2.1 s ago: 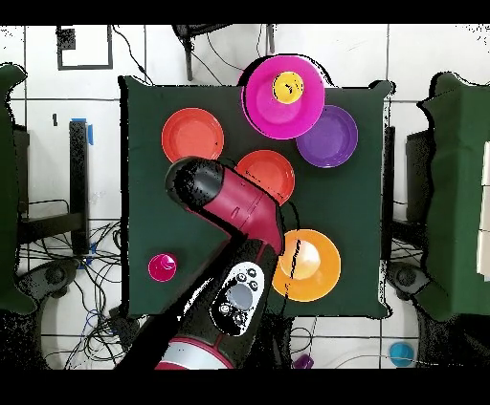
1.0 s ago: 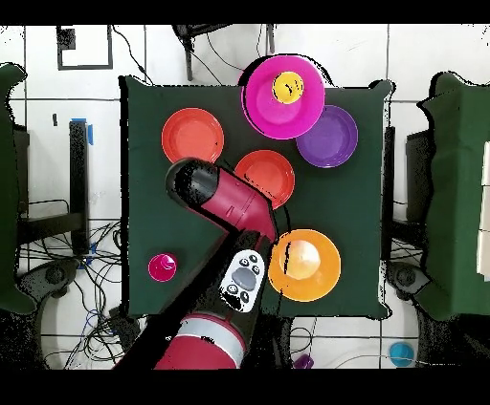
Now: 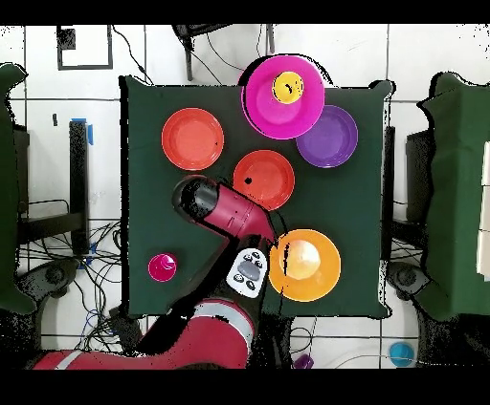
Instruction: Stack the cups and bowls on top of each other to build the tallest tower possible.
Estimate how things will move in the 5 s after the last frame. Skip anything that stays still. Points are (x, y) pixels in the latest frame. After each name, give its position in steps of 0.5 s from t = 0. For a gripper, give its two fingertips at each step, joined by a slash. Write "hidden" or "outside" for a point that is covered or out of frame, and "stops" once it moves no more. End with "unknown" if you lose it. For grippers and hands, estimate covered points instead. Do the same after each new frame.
gripper: (213, 191)/(225, 199) (212, 197)/(224, 204) (212, 200)/(225, 207) (212, 202)/(224, 209) (212, 203)/(224, 210) (210, 200)/(223, 208) (207, 200)/(220, 207) (206, 204)/(218, 211) (205, 206)/(217, 213) (201, 207)/(213, 214) (207, 210)/(207, 210)

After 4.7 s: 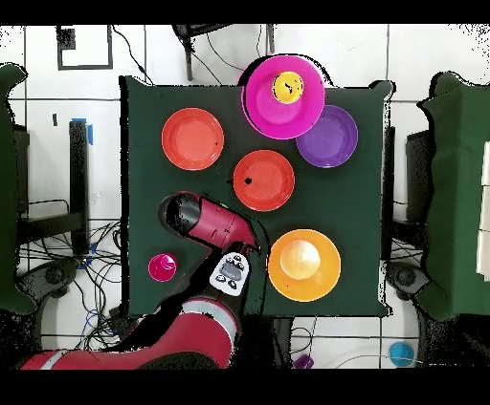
green cup: (218, 216) hidden hidden hidden hidden hidden (244, 123) (257, 107) (277, 91) (292, 84) (302, 76)
gripper: (206, 210)/(209, 211) (207, 210)/(207, 210) (206, 208)/(206, 208) (202, 199)/(202, 199) (200, 182)/(200, 182) (207, 156)/(207, 156) (222, 124)/(222, 124) (241, 96)/(241, 96) (259, 81)/(259, 81) (276, 75)/(276, 75) (285, 69)/(285, 69)

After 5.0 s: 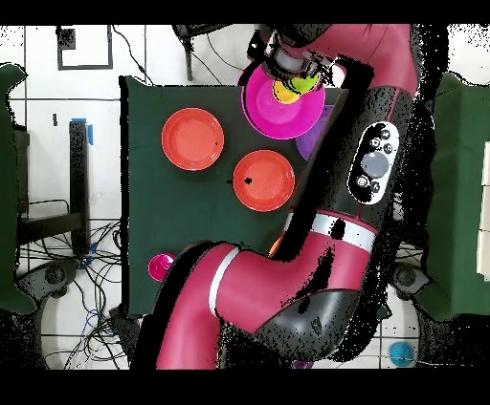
green cup: (302, 76) (299, 70) (296, 68) (292, 69) (287, 72) (281, 80) (280, 87) (280, 90) (282, 91) (283, 91) (280, 97)
gripper: (285, 68)/(285, 68) (281, 61)/(281, 61) (279, 58)/(279, 58) (276, 61)/(276, 61) (271, 61)/(271, 61) (264, 74)/(264, 74) (261, 84)/(261, 84) (265, 84)/(265, 84) (265, 87)/(265, 87) stops

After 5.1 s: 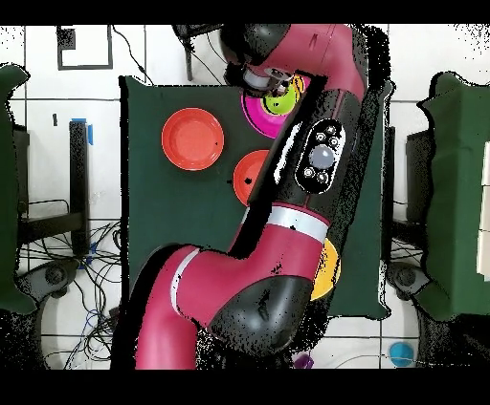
green cup: (279, 98) (282, 95) (287, 86) (291, 81) (294, 99) (291, 114) (288, 119) (285, 120) (281, 122) (279, 125) (274, 126)
gripper: (267, 90)/(267, 90) (267, 90)/(267, 90) (270, 78)/(270, 78) (275, 70)/(275, 70) (278, 91)/(278, 91) (276, 107)/(276, 107) (273, 111)/(273, 111) (271, 110)/(271, 110) (269, 113)/(269, 113) (267, 116)/(267, 116) (263, 117)/(263, 117)

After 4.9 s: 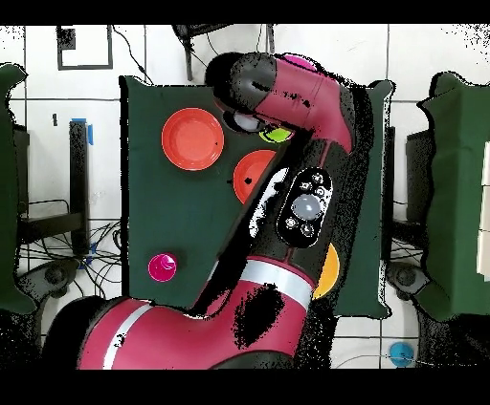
green cup: (275, 126) (273, 127) (273, 128) (271, 133) (271, 131) (270, 123) (273, 109) (275, 106) (275, 111) (273, 116) (270, 113)
gripper: (264, 117)/(264, 117) (262, 118)/(262, 118) (261, 121)/(261, 121) (260, 126)/(260, 126) (260, 126)/(260, 126) (257, 114)/(257, 114) (258, 102)/(258, 102) (262, 97)/(262, 97) (261, 106)/(261, 106) (260, 115)/(260, 115) (258, 108)/(258, 108)

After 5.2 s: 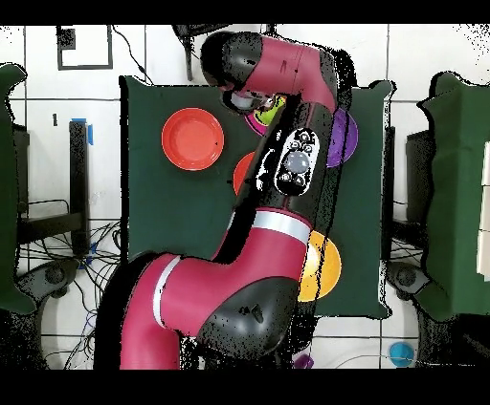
green cup: (269, 110) (266, 107) (265, 107) (264, 105) (262, 103) stops
gripper: (257, 105)/(257, 105) (255, 101)/(255, 101) (254, 102)/(254, 102) (253, 99)/(253, 99) (249, 94)/(256, 96) (247, 90)/(263, 94) (248, 88)/(263, 93) (248, 86)/(263, 91) (268, 68)/(285, 75) (309, 59)/(327, 68) (306, 63)/(324, 72)

